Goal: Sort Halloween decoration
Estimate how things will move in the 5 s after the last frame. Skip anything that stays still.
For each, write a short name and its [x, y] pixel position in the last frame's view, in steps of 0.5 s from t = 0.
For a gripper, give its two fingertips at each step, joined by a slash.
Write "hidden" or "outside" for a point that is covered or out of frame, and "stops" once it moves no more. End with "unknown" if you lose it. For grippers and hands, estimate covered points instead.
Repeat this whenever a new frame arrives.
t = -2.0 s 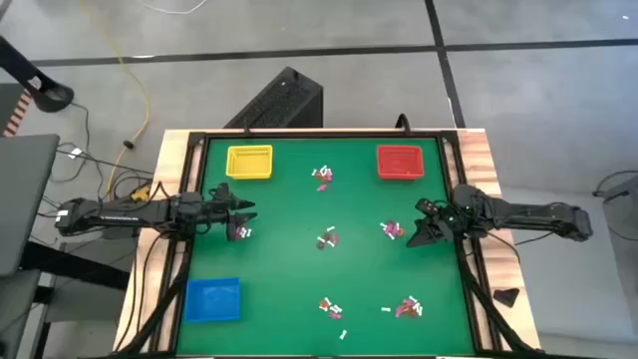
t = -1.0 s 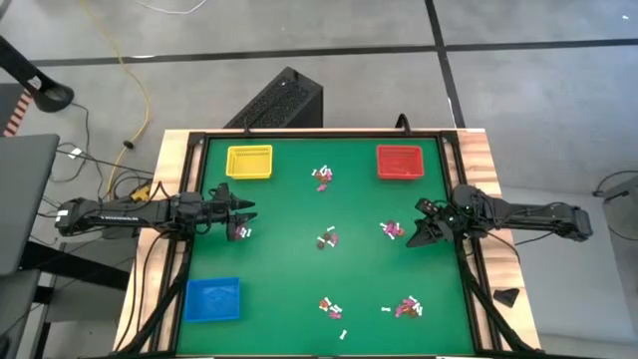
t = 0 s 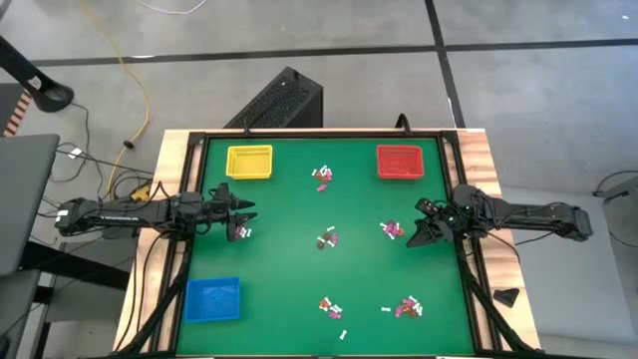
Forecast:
robot's left gripper: [255, 205]/[257, 214] [255, 201]/[257, 209] [259, 199]/[259, 209] [273, 200]/[275, 211] [281, 204]/[283, 214] stops
robot's right gripper: [405, 246]/[404, 246] [403, 244]/[402, 243] [392, 193]/[392, 191] [358, 219]/[358, 215] [365, 240]/[366, 236] [390, 230]/[394, 221] [398, 229]/[405, 219] [401, 235]/[408, 225] [399, 237]/[406, 227] [403, 236]/[406, 231] [393, 222]/[396, 217]

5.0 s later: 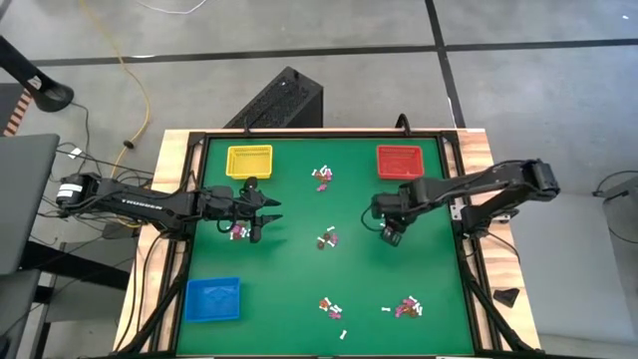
robot's left gripper: [281, 205]/[283, 215] [281, 205]/[283, 215] [281, 205]/[283, 215] [281, 205]/[283, 215] [272, 209]/[274, 219] [243, 214]/[248, 223] [237, 225]/[241, 234] [236, 225]/[239, 233] [239, 228]/[240, 229] [255, 202]/[255, 203] [252, 161]/[253, 162]
robot's right gripper: [393, 222]/[396, 217] [387, 175]/[392, 170] [394, 169]/[402, 163] [388, 165]/[398, 158] [341, 203]/[347, 191] [341, 220]/[346, 207] [343, 214]/[349, 201] stops

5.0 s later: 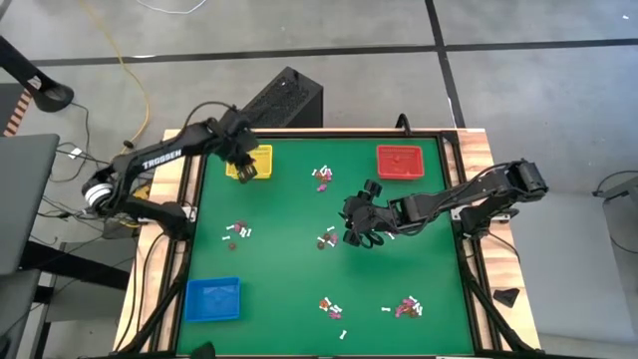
white mini bone: [330, 228] [330, 228] [330, 228] [330, 228] [330, 228] [330, 228] hidden hidden hidden [264, 258] [228, 283]
white mini bone: [321, 239] [321, 239] [321, 239] [321, 239] [321, 239] [318, 238] [301, 234] [291, 231] [291, 231] [291, 231] hidden
robot's left gripper: [252, 161]/[253, 162] [245, 152]/[249, 159] [266, 175]/[268, 183] [290, 232]/[287, 241] [289, 228]/[287, 237] [289, 227]/[287, 236] [289, 227]/[287, 236] [287, 226]/[285, 235] [268, 205]/[268, 214] [250, 174]/[255, 182] [247, 172]/[252, 179]
robot's right gripper: [340, 214]/[345, 201] [340, 214]/[346, 201] [340, 214]/[346, 201] [334, 222]/[338, 209] [323, 246]/[323, 233] [329, 231]/[330, 219] [330, 233]/[330, 223] [333, 228]/[333, 228] [316, 227]/[316, 227] [261, 262]/[261, 262] [232, 285]/[231, 284]

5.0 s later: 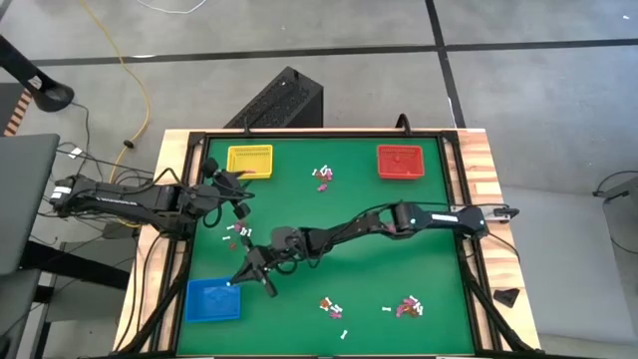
white mini bone: [228, 283] hidden [213, 290] stops
robot's left gripper: [247, 172]/[252, 179] [247, 172]/[252, 179] [247, 172]/[252, 180] [248, 174]/[253, 182] [256, 186]/[260, 193] [266, 190]/[269, 198] [276, 201]/[278, 210] stops
robot's right gripper: [233, 284]/[232, 284] [232, 289]/[230, 287] [251, 272]/[247, 267] [337, 258]/[335, 253] [374, 239]/[375, 233] [391, 264]/[394, 259] [407, 300]/[412, 298] [407, 304]/[412, 301] [399, 298]/[404, 295] [391, 265]/[399, 258] [389, 228]/[395, 224]

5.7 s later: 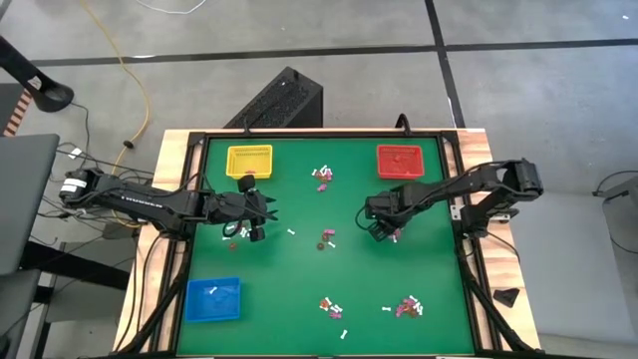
robot's right gripper: [386, 230]/[394, 225] [386, 229]/[394, 223] [387, 229]/[395, 223] [389, 229]/[398, 224] [390, 229]/[397, 225] [388, 220]/[391, 218] [383, 178]/[384, 178] [366, 166]/[368, 165] [357, 187]/[364, 177] [360, 184]/[368, 174] [361, 190]/[368, 179]

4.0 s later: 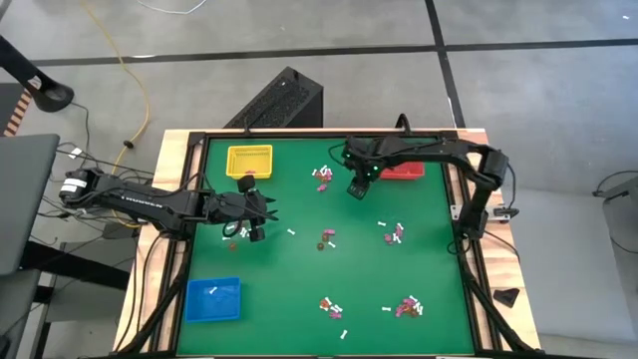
robot's left gripper: [276, 201]/[278, 209] [276, 201]/[278, 210] [276, 201]/[278, 210] [276, 201]/[278, 210] [275, 202]/[277, 210] [275, 202]/[277, 210] [275, 202]/[277, 210] [275, 203]/[277, 211] [291, 226]/[289, 234] stops
robot's right gripper: [357, 187]/[364, 177] [360, 184]/[368, 174] [361, 190]/[368, 179] [363, 184]/[366, 181] [369, 170]/[371, 167] [395, 158]/[398, 156] [397, 160]/[405, 154] [367, 176]/[375, 168] [344, 216]/[347, 205] [350, 218]/[352, 207] [350, 218]/[353, 207]

